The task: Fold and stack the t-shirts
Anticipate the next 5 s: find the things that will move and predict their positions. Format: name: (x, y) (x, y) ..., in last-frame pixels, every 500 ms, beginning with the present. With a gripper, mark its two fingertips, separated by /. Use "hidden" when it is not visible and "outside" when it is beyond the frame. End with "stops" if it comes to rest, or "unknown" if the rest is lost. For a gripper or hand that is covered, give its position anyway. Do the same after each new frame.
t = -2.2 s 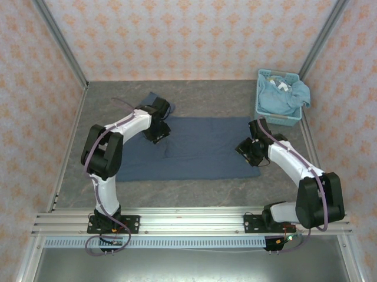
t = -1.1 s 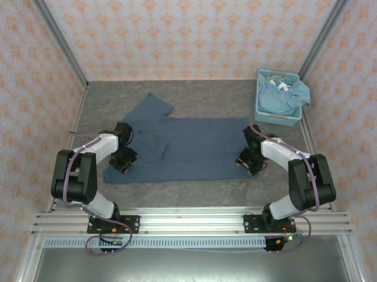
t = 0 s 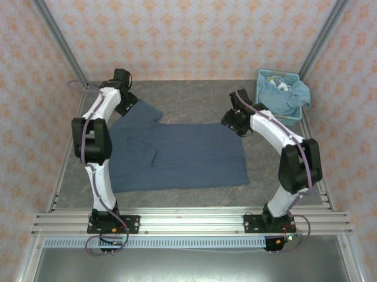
dark blue t-shirt: (168, 153) (168, 153) (168, 153) (168, 153) (168, 153) (168, 153) (168, 153) (169, 155) (170, 160) (171, 164) (171, 166)
robot's left gripper: (125, 111)/(132, 104) (133, 101)/(139, 94) (138, 102)/(143, 96) (137, 108)/(139, 106) (137, 105)/(137, 105) (138, 99)/(138, 99) (138, 102)/(138, 102) (132, 113)/(132, 113) (122, 133)/(122, 133) (115, 153)/(115, 153) (110, 167)/(110, 167)
robot's right gripper: (224, 124)/(235, 128) (224, 116)/(235, 120) (224, 117)/(234, 120) (223, 119)/(234, 122) (226, 118)/(235, 121) (232, 121)/(238, 123) (234, 121)/(234, 121) (238, 122)/(238, 122) (242, 129)/(242, 129) (243, 141)/(243, 141) (244, 151)/(244, 151)

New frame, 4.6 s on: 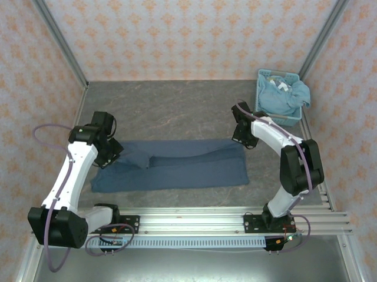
dark blue t-shirt: (171, 165) (171, 166) (171, 167) (171, 167) (170, 169) (169, 169) (168, 167) (170, 160) (172, 152) (174, 146) (174, 147)
robot's left gripper: (114, 159)/(114, 159) (110, 170)/(110, 170) (110, 185)/(110, 184) (109, 187)/(109, 187) (110, 197)/(118, 189) (113, 159)/(117, 154) (109, 157)/(112, 154) (114, 134)/(122, 127) (105, 147)/(115, 138) (118, 175)/(125, 166) (125, 174)/(125, 174)
robot's right gripper: (243, 143)/(243, 143) (245, 152)/(245, 152) (245, 155)/(248, 155) (245, 156)/(248, 156) (242, 155)/(246, 156) (232, 153)/(236, 154) (230, 149)/(233, 150) (233, 138)/(236, 139) (224, 129)/(231, 131) (221, 141)/(228, 143) (221, 142)/(228, 143)

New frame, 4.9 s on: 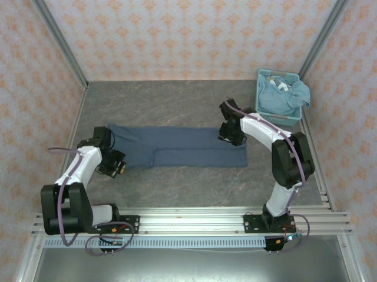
dark blue t-shirt: (174, 146) (173, 148) (173, 151) (173, 152) (174, 151) (184, 146) (193, 142) (201, 138) (199, 136) (197, 135) (197, 134)
robot's left gripper: (123, 169)/(123, 169) (120, 176)/(121, 176) (110, 152)/(111, 152) (109, 153)/(109, 153) (99, 148)/(109, 141) (129, 164)/(133, 159) (142, 130)/(146, 126) (178, 102)/(182, 99) (178, 97)/(186, 90) (165, 116)/(174, 112) (173, 186)/(183, 182)
robot's right gripper: (221, 141)/(228, 143) (220, 142)/(227, 144) (220, 143)/(227, 144) (221, 144)/(228, 145) (223, 143)/(231, 144) (226, 137)/(232, 137) (235, 154)/(241, 155) (216, 171)/(222, 174) (202, 172)/(208, 176) (221, 152)/(230, 157) (222, 174)/(232, 176)

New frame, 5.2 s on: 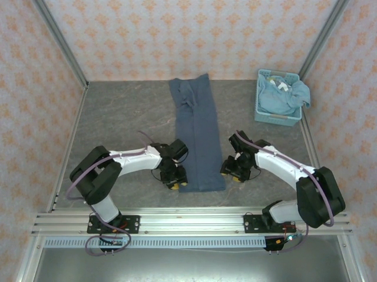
dark blue t-shirt: (197, 134) (194, 139) (194, 140) (194, 141) (194, 140) (193, 126) (193, 123) stops
robot's left gripper: (179, 187)/(185, 185) (177, 193)/(177, 193) (178, 195)/(178, 195) (178, 196)/(178, 196) (178, 192)/(178, 192) (176, 163)/(176, 163) (175, 139)/(175, 139) (176, 126)/(177, 126) (167, 123)/(175, 116) (169, 159)/(177, 152) (171, 158)/(173, 157)
robot's right gripper: (222, 176)/(231, 179) (216, 186)/(226, 188) (214, 194)/(222, 195) (218, 196)/(219, 196) (217, 189)/(217, 189) (217, 162)/(217, 162) (212, 133)/(212, 133) (210, 122)/(210, 122) (207, 115)/(217, 119) (215, 146)/(225, 151) (210, 149)/(219, 154)

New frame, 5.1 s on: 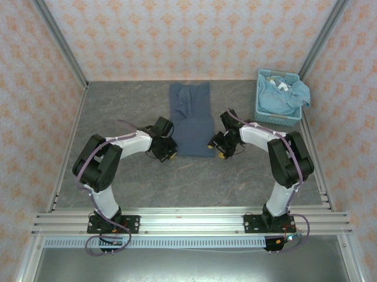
dark blue t-shirt: (192, 120) (191, 120) (191, 123) (190, 124) (193, 126) (196, 133) (198, 141) (200, 145) (199, 141) (199, 136) (199, 136)
robot's left gripper: (175, 154)/(175, 154) (175, 157)/(175, 157) (171, 159)/(175, 155) (168, 166)/(176, 157) (174, 157)/(174, 157) (171, 169)/(171, 169) (173, 153)/(173, 153) (177, 133)/(177, 133) (180, 118)/(180, 118) (171, 116)/(177, 111) (184, 136)/(188, 131)
robot's right gripper: (208, 150)/(217, 155) (204, 154)/(212, 159) (210, 156)/(211, 157) (210, 157)/(210, 157) (212, 155)/(212, 155) (216, 171)/(216, 171) (220, 160)/(220, 160) (220, 147)/(220, 147) (214, 127)/(214, 127) (210, 113)/(218, 118) (215, 118)/(216, 119)

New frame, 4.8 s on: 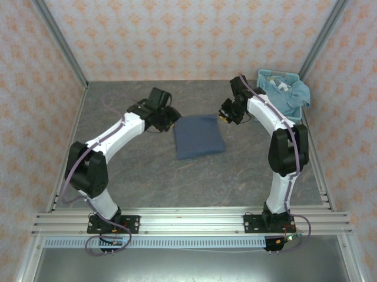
dark blue t-shirt: (199, 136) (199, 136) (199, 136) (199, 136) (190, 131) (180, 123) (136, 110) (124, 101) stops
robot's left gripper: (173, 123)/(179, 118) (186, 142)/(190, 138) (179, 137)/(185, 131) (201, 161)/(207, 146) (207, 155)/(210, 145) (190, 137)/(190, 137) (141, 120)/(141, 120) (123, 114)/(124, 112) (125, 114)/(129, 107) (114, 109)/(125, 92) (100, 133)/(118, 117)
robot's right gripper: (220, 119)/(221, 119) (210, 117)/(210, 117) (212, 117)/(213, 118) (224, 111)/(230, 115) (230, 126)/(236, 130) (231, 130)/(237, 134) (231, 132)/(237, 136) (229, 134)/(235, 138) (227, 134)/(234, 138) (223, 125)/(234, 132) (241, 114)/(260, 124)

